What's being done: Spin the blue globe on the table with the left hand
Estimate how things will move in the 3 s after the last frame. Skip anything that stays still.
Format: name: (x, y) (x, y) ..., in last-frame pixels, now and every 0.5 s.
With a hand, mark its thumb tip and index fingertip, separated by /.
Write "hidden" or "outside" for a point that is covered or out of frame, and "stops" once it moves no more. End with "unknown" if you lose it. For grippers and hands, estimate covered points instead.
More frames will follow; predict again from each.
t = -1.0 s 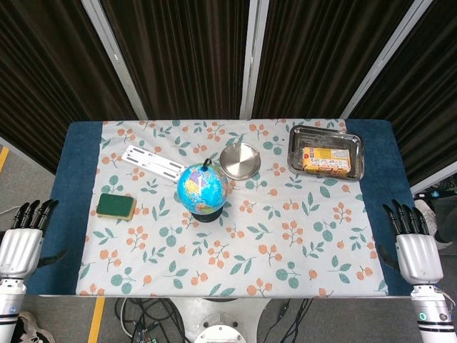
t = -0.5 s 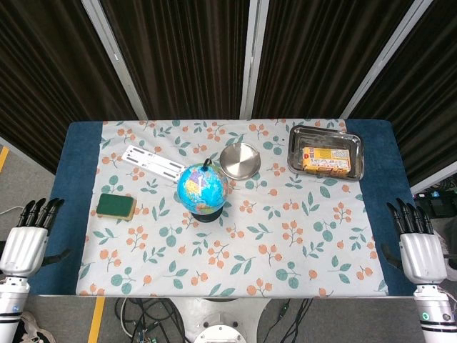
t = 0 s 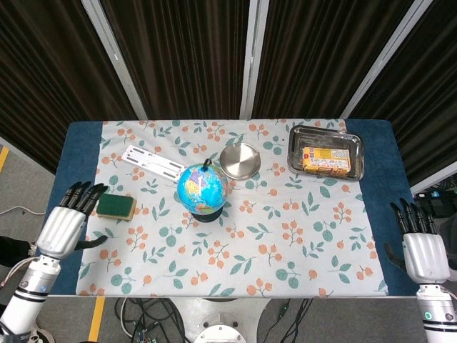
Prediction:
left robot hand: (106, 237)/(107, 186) (156, 239)/(176, 195) (185, 240)/(211, 202) (183, 236)/(208, 198) (163, 230)/(183, 188) (168, 236)/(190, 195) (185, 241)/(209, 203)

